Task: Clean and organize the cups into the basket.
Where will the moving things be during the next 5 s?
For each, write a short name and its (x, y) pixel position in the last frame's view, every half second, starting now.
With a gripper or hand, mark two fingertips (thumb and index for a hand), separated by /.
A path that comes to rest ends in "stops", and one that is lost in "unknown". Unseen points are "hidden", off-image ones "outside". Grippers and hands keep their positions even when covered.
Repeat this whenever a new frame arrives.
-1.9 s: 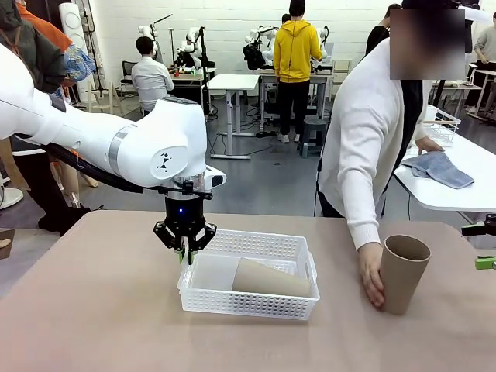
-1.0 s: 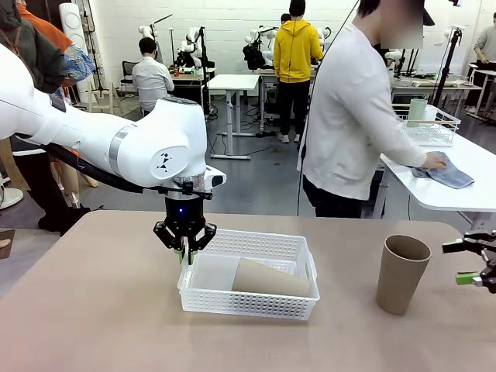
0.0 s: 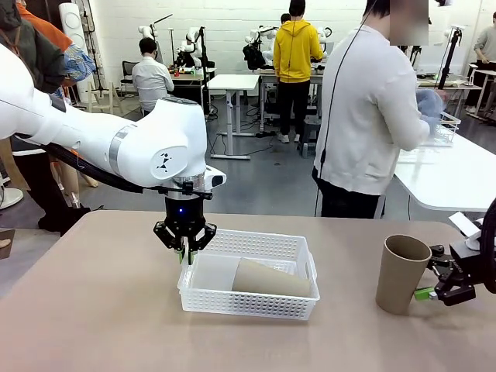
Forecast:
brown cup: (402, 274) (402, 270) (401, 267) (414, 236) (453, 174) (453, 177) (392, 135) (314, 173) (287, 188) (275, 211) (272, 228)
blue cloth: (426, 112) (426, 114) (426, 117) (432, 123) (427, 111) (423, 114) hidden (426, 120) (428, 122) (433, 128) (434, 130)
hand on the left: (430, 111)/(436, 109) (429, 114)/(436, 112) (428, 116)/(436, 115) (425, 123)/(433, 124) (426, 109)/(434, 107) (416, 111)/(425, 113) outside (416, 115)/(425, 118) (416, 118)/(424, 121) (420, 120)/(428, 122) outside
hand on the right: (436, 91)/(446, 97) (431, 96)/(441, 100) (427, 100)/(437, 103) (425, 106)/(435, 108) (419, 99)/(426, 103) (415, 97)/(421, 102) outside (415, 103)/(425, 106) (423, 106)/(436, 109) outside outside
robot's right gripper: (400, 269)/(414, 295) (385, 272)/(400, 299) (381, 280)/(387, 290) (395, 244)/(406, 263) (429, 186)/(444, 202) (429, 187)/(444, 203) (389, 151)/(401, 169) (320, 184)/(329, 195) (295, 196)/(302, 206) (282, 218)/(287, 230) (278, 244)/(284, 256)

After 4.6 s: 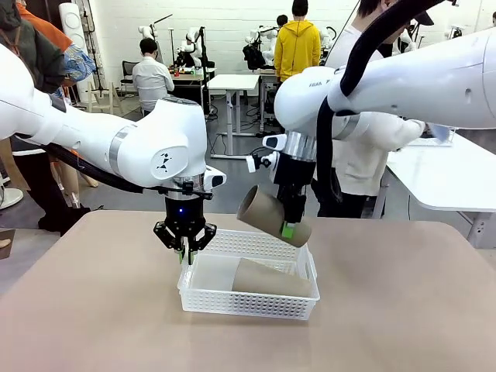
brown cup: (273, 216) (271, 231) (270, 247) (268, 262) stops
light green cup: hidden hidden hidden hidden hidden hidden (436, 113) (433, 124) (426, 150) (409, 233) (404, 268)
blue cloth: (434, 129) (433, 130) (433, 132) (432, 134) (437, 129) (434, 133) (436, 136) (441, 166) (442, 172) stops
hand on the left: (421, 120)/(429, 122) outside outside outside (419, 124)/(427, 124) outside (427, 132)/(434, 134) (439, 152)/(440, 159) (426, 156)/(431, 164) (402, 231)/(398, 249) (392, 254)/(379, 277)
hand on the right: outside outside outside outside outside outside (435, 100)/(441, 106) (430, 110)/(435, 118) (424, 125)/(432, 131) (425, 155)/(440, 154) (427, 157)/(442, 157)
robot's right gripper: (280, 224)/(285, 236) (278, 248)/(284, 260) (277, 255)/(283, 268) (275, 243)/(283, 257) (316, 158)/(325, 176) (425, 194)/(444, 222) (447, 237)/(466, 268) (447, 232)/(465, 263) stops

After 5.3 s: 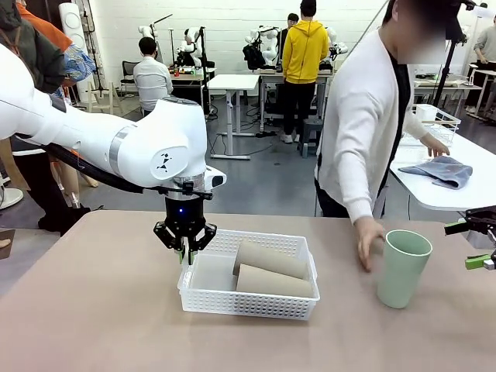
light green cup: (404, 268) (404, 268) (403, 268) (401, 268) (397, 267) (394, 266) (399, 249) (419, 209) (435, 176) (422, 166) (359, 130)
blue cloth: (442, 172) (440, 172) (438, 166) (437, 159) (435, 163) (432, 167) (429, 168) (425, 166) (422, 164) hidden (435, 166)
hand on the left: (388, 239)/(370, 266) (415, 190)/(410, 204) (445, 154)/(448, 162) (468, 148)/(471, 156) (470, 159)/(475, 165) (472, 170)/(478, 174) (474, 176)/(481, 179) outside outside (469, 167)/(476, 170) (470, 174)/(478, 176)
hand on the right: (429, 156)/(443, 157) (409, 162)/(411, 160) (408, 149)/(404, 149) (424, 124)/(424, 130) outside outside outside outside (401, 151)/(404, 154) outside outside
robot's right gripper: (446, 233)/(465, 264) (434, 253)/(452, 283) (423, 268)/(440, 296) (405, 271)/(423, 298) (393, 270)/(410, 296) (378, 270)/(390, 289) (376, 273)/(381, 282) (390, 220)/(406, 235) (410, 186)/(426, 198) (410, 183)/(425, 196) (353, 144)/(358, 156)

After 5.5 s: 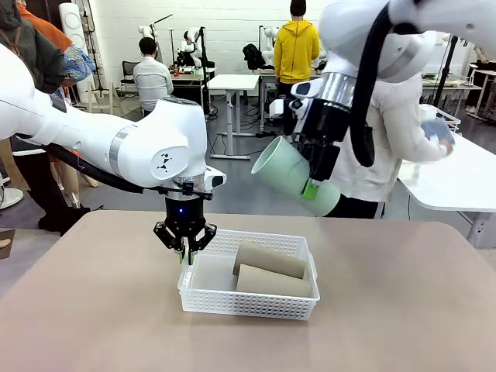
light green cup: (295, 176) (283, 197) (280, 219) (278, 233) (277, 246) (277, 252) stops
blue cloth: (434, 135) (423, 153) (433, 159) stops
hand on the left: (446, 143)/(452, 148) (448, 154)/(454, 159) (449, 170)/(456, 176) (449, 173)/(456, 178) stops
hand on the right: outside (401, 145)/(407, 148) (415, 146)/(420, 142) (414, 145)/(419, 141) (414, 145)/(418, 141) outside outside outside outside outside outside
robot's right gripper: (299, 191)/(308, 198) (288, 206)/(296, 218) (286, 224)/(291, 240) (283, 238)/(287, 254) (283, 252)/(288, 268) (283, 256)/(289, 274) (280, 247)/(288, 266) (324, 165)/(332, 185) (425, 168)/(442, 195) (442, 216)/(460, 239) (444, 216)/(461, 238)

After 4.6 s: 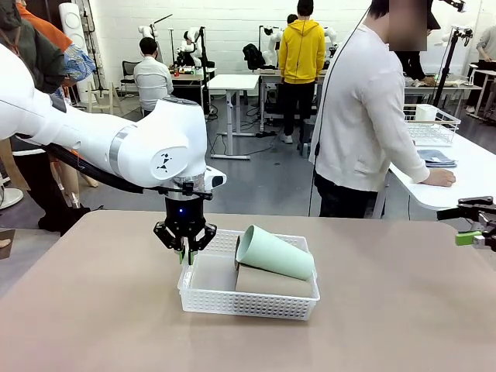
white perforated basket: (249, 275) (249, 275) (249, 275) (249, 275) (249, 275) (249, 275) (249, 275) (249, 275) (248, 275) (181, 270) (130, 267)
brown cup: (272, 287) (272, 287) (272, 287) (272, 287) (272, 287) (272, 287) (272, 287) (272, 287) (271, 287) (204, 282) (150, 277)
light green cup: (274, 253) (274, 253) (274, 253) (274, 253) (274, 253) (274, 253) (274, 253) (274, 253) (273, 253) (212, 251) (159, 246)
robot's left gripper: (190, 263)/(184, 262) (190, 263)/(184, 262) (190, 263)/(184, 262) (190, 263)/(184, 262) (190, 263)/(184, 262) (190, 263)/(184, 262) (190, 263)/(184, 262) (190, 263)/(184, 262) (189, 262)/(183, 262) (126, 255)/(120, 254) (76, 259)/(70, 258)
robot's right gripper: (439, 216)/(456, 239) (444, 216)/(462, 238) (444, 216)/(462, 238) (446, 217)/(464, 238) outside outside outside stops

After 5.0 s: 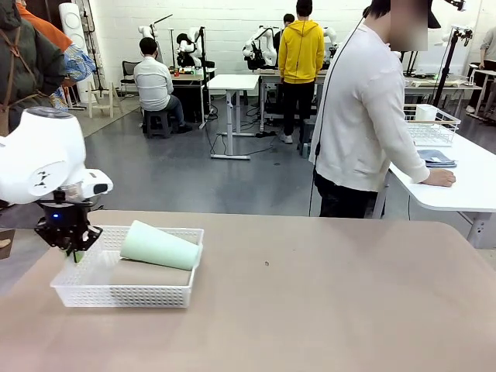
white perforated basket: (130, 267) (101, 264) (93, 264) stops
brown cup: (150, 277) (118, 273) (110, 273) stops
light green cup: (159, 246) (129, 241) (120, 242) stops
robot's left gripper: (76, 259)/(70, 258) (44, 256)/(38, 256) (47, 256)/(31, 254) (55, 252)/(21, 248) (55, 248)/(17, 243) (31, 236)/outside (21, 220)/outside (19, 220)/outside (3, 202)/outside outside outside

